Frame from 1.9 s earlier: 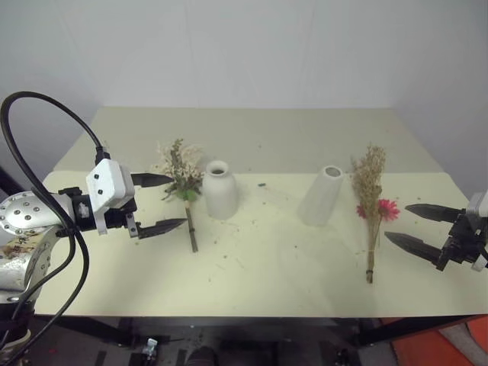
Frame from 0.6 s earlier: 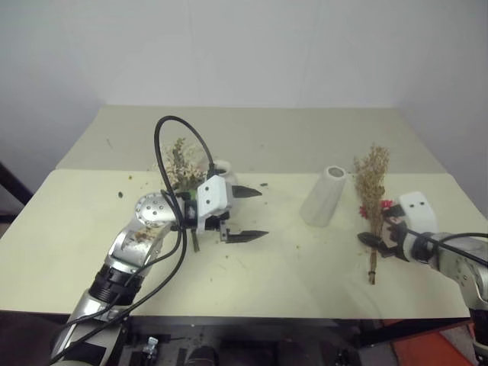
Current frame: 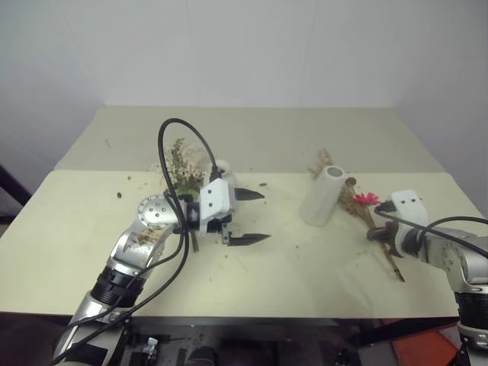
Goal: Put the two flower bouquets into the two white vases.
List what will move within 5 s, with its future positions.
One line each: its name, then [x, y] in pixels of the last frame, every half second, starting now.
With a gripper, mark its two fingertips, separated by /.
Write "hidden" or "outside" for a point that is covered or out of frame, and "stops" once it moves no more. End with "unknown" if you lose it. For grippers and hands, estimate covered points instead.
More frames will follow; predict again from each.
dried grass bouquet with magenta flower: [355, 206] [403, 61] [371, 61] [369, 60] [367, 60] [371, 62] [379, 61] [382, 59] [384, 50] [371, 70] [361, 88]
right gripper: [376, 227]/[367, 235] [399, 110]/[392, 109] [358, 101]/[351, 99] [355, 101]/[349, 99] [353, 101]/[347, 100] [355, 106]/[348, 105] [361, 106]/[355, 104] [362, 104]/[356, 103] [364, 93]/[358, 91] [355, 117]/[348, 115] [346, 137]/[340, 136]

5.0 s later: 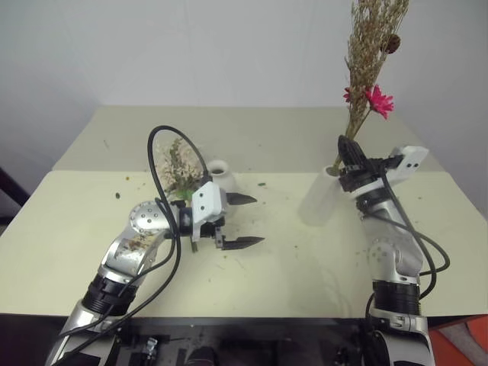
dried grass bouquet with magenta flower: [361, 88] [361, 94] [350, 111] [344, 121] [345, 123] [348, 125] [348, 122] stops
pale pink rose bouquet: [184, 183] [184, 183] [184, 183] [184, 183] [186, 182] [187, 181] [187, 181] [177, 143] [166, 95] [169, 55] [171, 46]
left gripper: [257, 201]/[265, 239] [261, 190]/[270, 229] [259, 191]/[269, 228] [253, 193]/[263, 230] [206, 195]/[235, 206] [181, 189]/[205, 198] [182, 188]/[199, 194] [178, 164]/[190, 167] [172, 134]/[179, 135] [182, 88]/[188, 87] [185, 77]/[191, 76]
right gripper: [346, 137]/[340, 136] [347, 144]/[332, 141] [353, 157]/[329, 159] [388, 181]/[357, 190] [350, 187]/[329, 214] [296, 186]/[282, 214] [280, 184]/[267, 211] [279, 181]/[265, 206] [278, 177]/[263, 201] [277, 178]/[259, 201] [276, 181]/[255, 203]

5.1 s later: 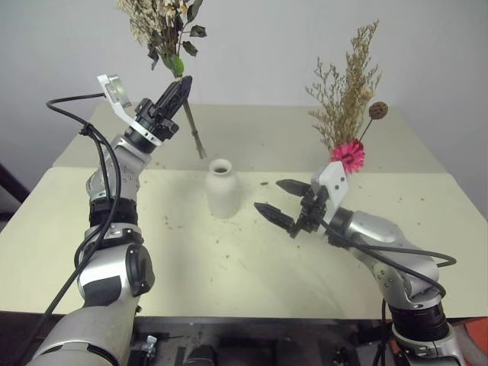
pale pink rose bouquet: [172, 46] [183, 53] [200, 67] [207, 82] [203, 97] [196, 115] [193, 119] stops
left gripper: [185, 77]/[191, 76] [197, 85]/[203, 83] [211, 102]/[218, 100] [217, 125]/[224, 124] [210, 135]/[223, 141] [201, 138]/[223, 156] [180, 153]/[199, 175] [158, 165]/[174, 191] [150, 167]/[164, 196] [137, 169]/[152, 200] [120, 180]/[136, 210]
right gripper: [275, 182]/[254, 204] [276, 182]/[254, 204] [277, 183]/[255, 204] [278, 182]/[255, 203] [278, 184]/[255, 205] [278, 186]/[255, 207] [280, 190]/[257, 210] [316, 200]/[294, 222] [387, 208]/[364, 234] [391, 211]/[368, 239] [368, 210]/[348, 236]

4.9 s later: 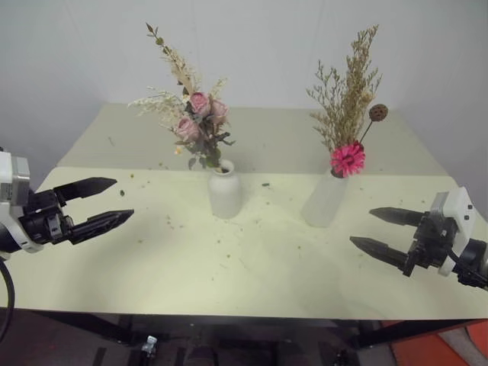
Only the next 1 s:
left gripper: [117, 181]/[134, 211] [128, 177]/[146, 207] [172, 162]/[172, 196]
right gripper: [369, 211]/[349, 238] [366, 204]/[345, 228] [389, 199]/[364, 220]

